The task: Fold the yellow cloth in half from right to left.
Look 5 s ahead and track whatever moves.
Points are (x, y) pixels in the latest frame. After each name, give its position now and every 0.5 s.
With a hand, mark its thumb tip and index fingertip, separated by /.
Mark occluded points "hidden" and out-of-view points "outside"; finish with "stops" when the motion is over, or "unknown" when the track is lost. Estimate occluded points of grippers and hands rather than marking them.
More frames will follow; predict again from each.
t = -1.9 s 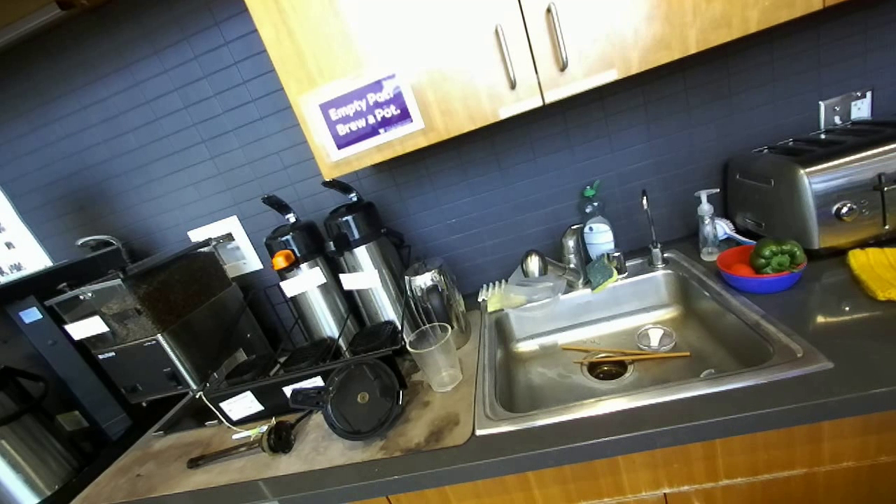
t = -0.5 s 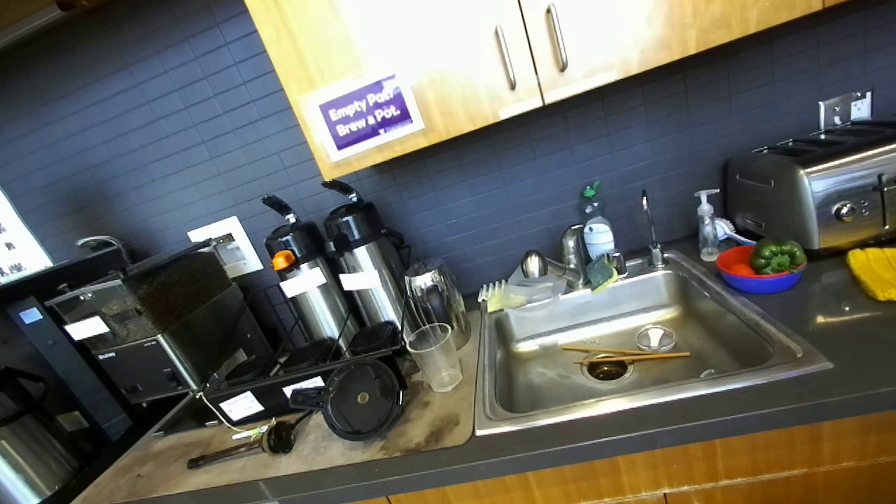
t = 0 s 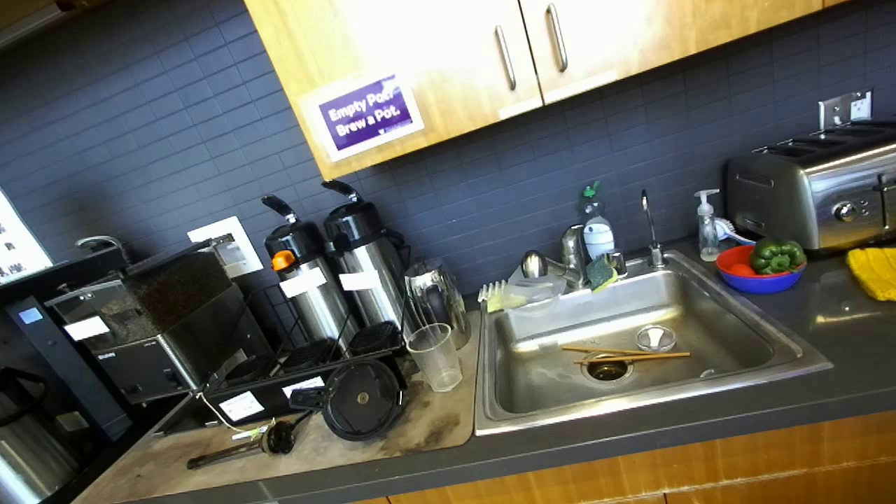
yellow cloth: (876, 272) (876, 272) (880, 268) (884, 264) (891, 259) (894, 257) (895, 261) (894, 268) (893, 274) stops
clear plastic cup: (435, 357) (435, 357) (435, 357) (435, 357) (435, 357) (435, 357) (436, 357) (445, 353) (498, 325) (537, 304) (542, 310)
hand on the left: outside outside outside outside outside outside outside (368, 284)/(380, 272) (563, 230)/(567, 217) (581, 219)/(583, 211) (582, 213)/(584, 206)
hand on the right: outside outside outside outside outside outside outside (422, 341)/(469, 346) (472, 317)/(522, 321) (515, 295)/(562, 286) (521, 297)/(570, 286)

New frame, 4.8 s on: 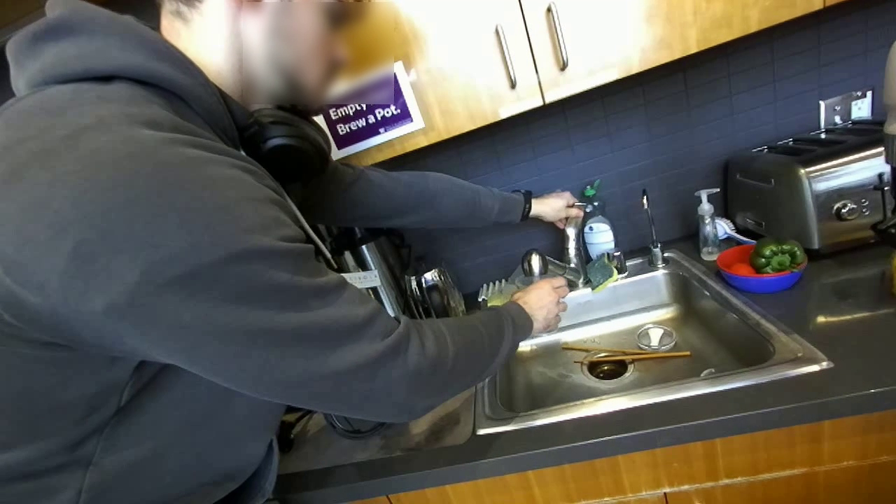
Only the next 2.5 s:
clear plastic cup: (540, 305) (543, 316) (543, 324) (542, 331) (541, 339) (540, 343)
hand on the left: (581, 213)/(584, 206) (582, 213)/(584, 206) (577, 214)/(580, 207) (564, 216)/(571, 209) (550, 219)/(562, 212) (543, 220)/(557, 213)
hand on the right: (518, 294)/(567, 284) (522, 301)/(572, 290) (522, 307)/(574, 297) (521, 314)/(573, 306) (520, 321)/(572, 315) (519, 325)/(571, 319)

